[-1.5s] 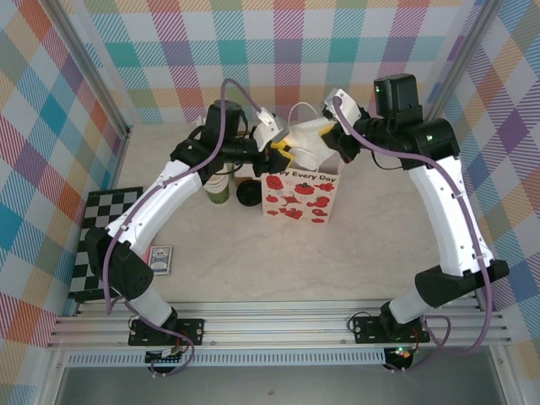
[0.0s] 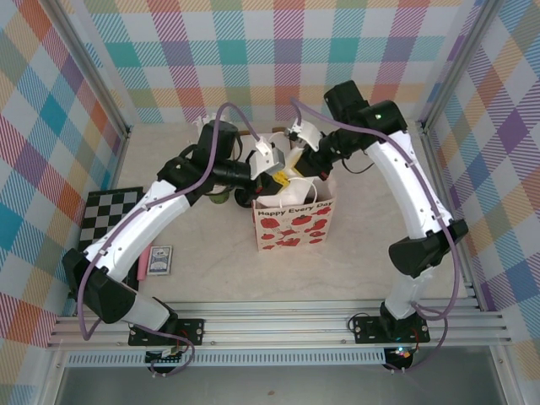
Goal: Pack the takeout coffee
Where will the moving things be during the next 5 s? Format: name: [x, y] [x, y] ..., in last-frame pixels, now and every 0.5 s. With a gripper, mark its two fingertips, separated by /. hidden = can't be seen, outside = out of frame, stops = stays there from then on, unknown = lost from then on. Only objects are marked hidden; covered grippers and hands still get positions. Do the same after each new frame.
strawberry-print paper bag: [294, 204] [293, 205] [293, 206] [294, 206] [294, 207] [287, 205] [282, 203] stops
white napkin: [288, 184] [287, 196] [294, 200] [300, 200] [304, 199] [301, 196] [298, 193] stops
robot's left gripper: [289, 184]/[289, 184] [286, 189]/[286, 189] [284, 192]/[284, 192] [284, 192]/[284, 193] [281, 190]/[281, 191] [271, 176]/[271, 177] [270, 178]/[270, 179] [262, 164]/[268, 187] [219, 139]/[248, 162] [130, 190]/[162, 177] [131, 225]/[158, 209]
robot's right gripper: [295, 170]/[295, 170] [278, 184]/[278, 184] [267, 193]/[271, 185] [293, 165]/[314, 147] [323, 168]/[347, 168] [319, 174]/[326, 174] [311, 171]/[318, 172] [310, 163]/[329, 165] [333, 142]/[368, 146] [390, 182]/[420, 195] [377, 196]/[404, 208]

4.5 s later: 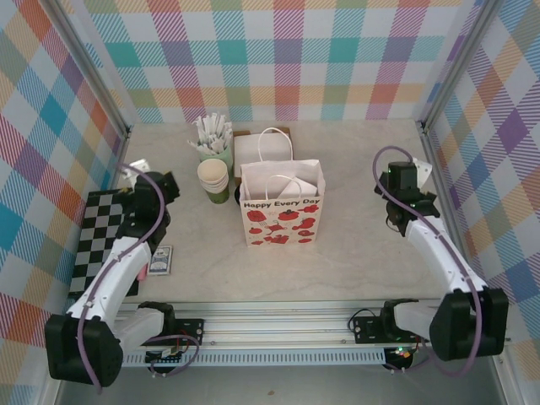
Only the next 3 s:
robot's left gripper: [131, 188]/[164, 176] [130, 225]/[157, 208] [166, 200]/[194, 195] [170, 200]/[199, 197] [162, 201]/[191, 195] stops
robot's right gripper: [389, 180]/[420, 194] [377, 196]/[405, 208] [363, 188]/[390, 195] [361, 184]/[389, 187] [363, 187]/[392, 187] [360, 179]/[389, 178] [353, 202]/[381, 201]

